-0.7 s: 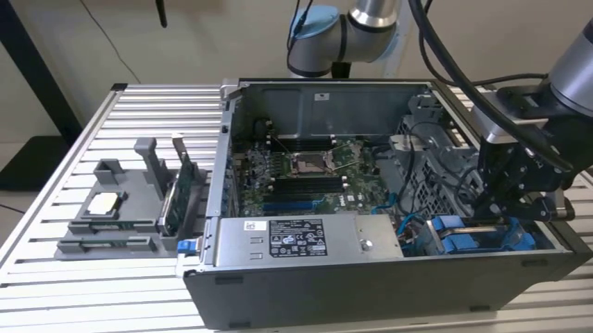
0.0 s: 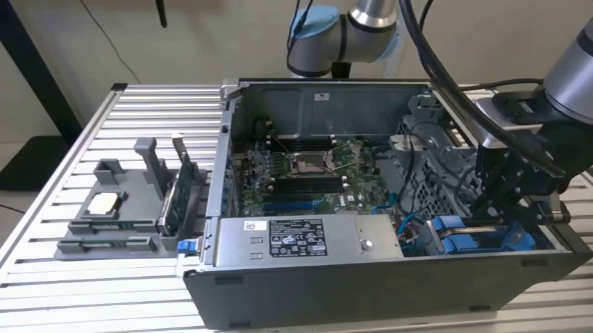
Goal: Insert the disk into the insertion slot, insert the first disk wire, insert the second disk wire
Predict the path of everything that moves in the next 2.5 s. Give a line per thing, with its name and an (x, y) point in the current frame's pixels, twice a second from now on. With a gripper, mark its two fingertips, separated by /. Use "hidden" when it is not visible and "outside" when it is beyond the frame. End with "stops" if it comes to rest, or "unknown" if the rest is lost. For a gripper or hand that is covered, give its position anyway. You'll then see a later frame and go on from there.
gripper: (480, 213)/(482, 218) (482, 205)/(488, 215) (487, 198)/(493, 208) (490, 194)/(496, 203) stops

